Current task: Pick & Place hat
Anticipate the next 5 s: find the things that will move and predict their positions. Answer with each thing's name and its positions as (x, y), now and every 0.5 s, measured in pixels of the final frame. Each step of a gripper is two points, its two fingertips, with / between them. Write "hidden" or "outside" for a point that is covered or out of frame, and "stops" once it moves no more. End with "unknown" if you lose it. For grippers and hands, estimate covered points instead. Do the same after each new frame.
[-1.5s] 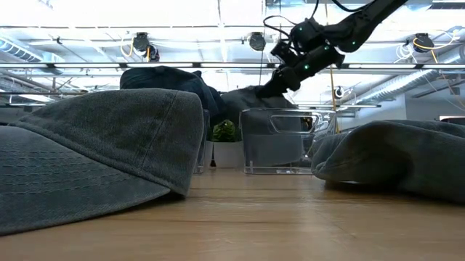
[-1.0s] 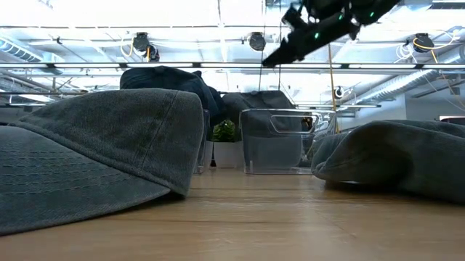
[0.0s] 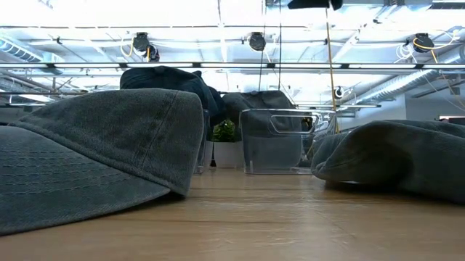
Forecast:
robot's right gripper: outside/(285, 10) outside outside outside outside outside outside outside outside (382, 5)/(394, 30) (437, 54)/(463, 59)

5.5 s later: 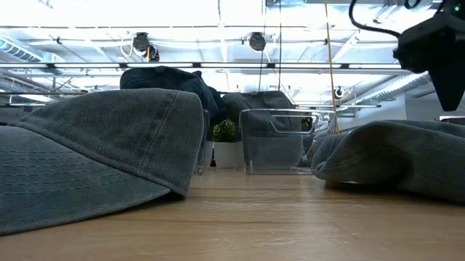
gray baseball cap: (408, 159) (408, 159) (408, 160) (403, 166) (375, 118) (344, 65) (310, 0) hidden hidden hidden hidden
robot's right gripper: (446, 107)/outside (452, 124)/outside (443, 128)/outside (464, 123)/outside (450, 101)/(450, 101) (402, 38)/(402, 38) outside outside outside outside outside

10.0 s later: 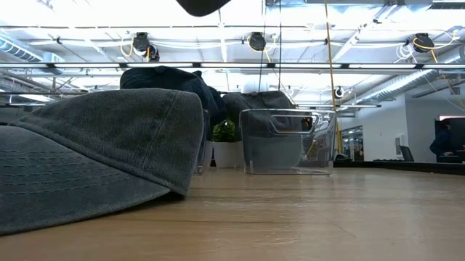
gray baseball cap: (214, 0) hidden hidden (269, 0) (270, 19) (272, 58) (267, 99) (269, 117) stops
robot's right gripper: outside outside outside outside outside (263, 18)/(263, 17) (256, 58)/(256, 58) (257, 79)/(257, 77) (260, 61)/(263, 54) (257, 15)/(264, 13) outside

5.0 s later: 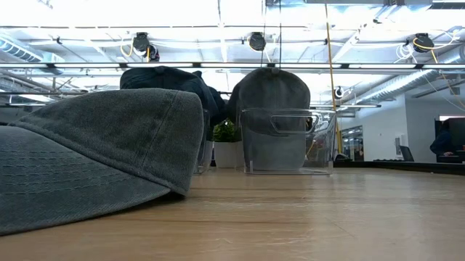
gray baseball cap: (90, 157) (90, 157) (90, 157) (90, 157) (90, 157) (90, 157) (90, 157) (90, 157) (90, 157) (90, 157) (78, 157)
robot's left gripper: outside outside outside outside outside outside outside (186, 34)/outside (194, 77)/(142, 34) (190, 121)/(132, 75) (146, 143)/(104, 109)

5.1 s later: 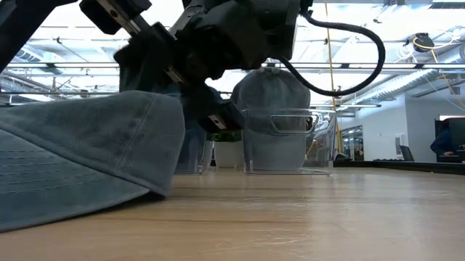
gray baseball cap: (76, 157) (90, 122) (153, 45) (121, 0) hidden hidden hidden hidden hidden hidden hidden
robot's left gripper: (139, 138)/(112, 116) (121, 70)/(120, 70) outside outside outside outside outside outside outside outside outside

